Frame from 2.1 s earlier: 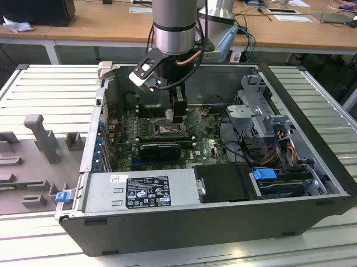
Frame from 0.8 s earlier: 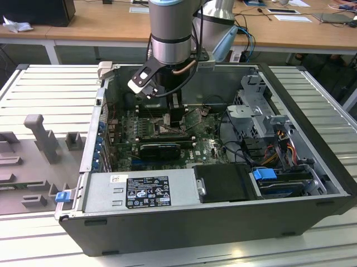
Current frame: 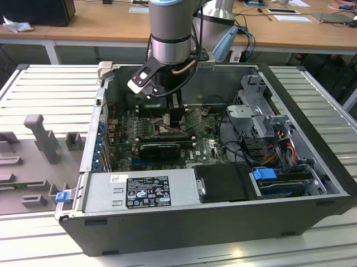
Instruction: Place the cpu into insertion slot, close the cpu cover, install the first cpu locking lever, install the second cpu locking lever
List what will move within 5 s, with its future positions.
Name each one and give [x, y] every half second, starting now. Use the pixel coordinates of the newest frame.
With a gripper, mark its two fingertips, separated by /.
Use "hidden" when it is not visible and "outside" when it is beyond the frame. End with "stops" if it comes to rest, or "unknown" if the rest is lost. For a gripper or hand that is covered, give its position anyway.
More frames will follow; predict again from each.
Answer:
silver CPU chip: [173, 120] [172, 120] [171, 120] [169, 122] [168, 123] stops
gripper: [174, 127]/[172, 115] [174, 126]/[172, 115] [172, 127]/[170, 116] [170, 129]/[169, 118] [170, 130]/[168, 119] [169, 132]/[168, 121] stops

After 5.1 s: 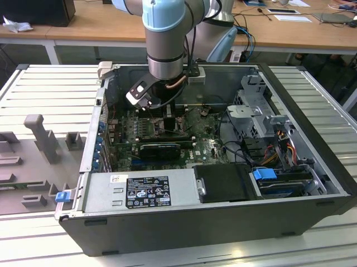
gripper: [169, 134]/[168, 121] [169, 134]/[168, 121] [171, 134]/[169, 121] [171, 133]/[169, 121] [171, 133]/[169, 120] [171, 130]/[170, 119] [171, 126]/[170, 125] [171, 124]/[171, 124] [171, 123]/[171, 123] [171, 120]/[171, 120] [172, 120]/[172, 119]

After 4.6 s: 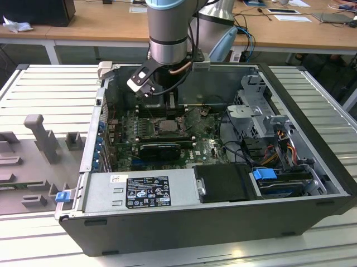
gripper: [171, 120]/[171, 120] [172, 119]/[172, 119] [173, 118]/[173, 118] [174, 117]/[174, 117] [175, 117]/[175, 117] [175, 115]/[175, 115] [180, 113]/[180, 113] [191, 113]/[191, 112] [197, 113]/[197, 112] [204, 113]/[204, 113] [208, 115]/[208, 114]

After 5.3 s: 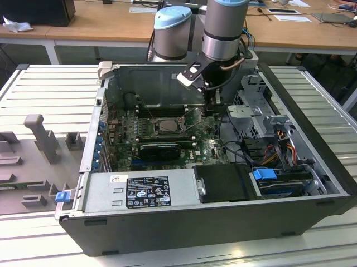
metal CPU socket cover: [192, 119] [190, 119] [189, 118] [186, 118] [185, 118] [183, 117] [181, 117] [174, 122] [169, 126] stops
gripper: [207, 116]/[207, 116] [203, 116]/[203, 116] [201, 116]/[201, 116] [198, 116]/[198, 116] [196, 116]/[196, 116] [192, 117]/[192, 116] [188, 117]/[188, 116] [183, 117]/[182, 117] [177, 119]/[177, 119] [173, 120]/[173, 120] [171, 120]/[171, 120]

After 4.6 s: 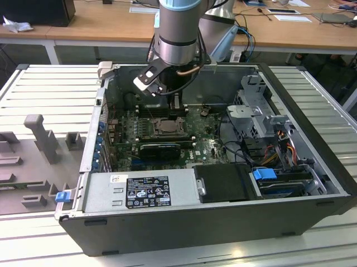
gripper: [172, 120]/[172, 120] [170, 120]/[170, 120] [170, 120]/[169, 120] [170, 119]/[170, 119] [170, 117]/[170, 117] [170, 114]/[170, 114] [170, 111]/[170, 111] [170, 108]/[170, 107] [171, 104]/[171, 104] stops

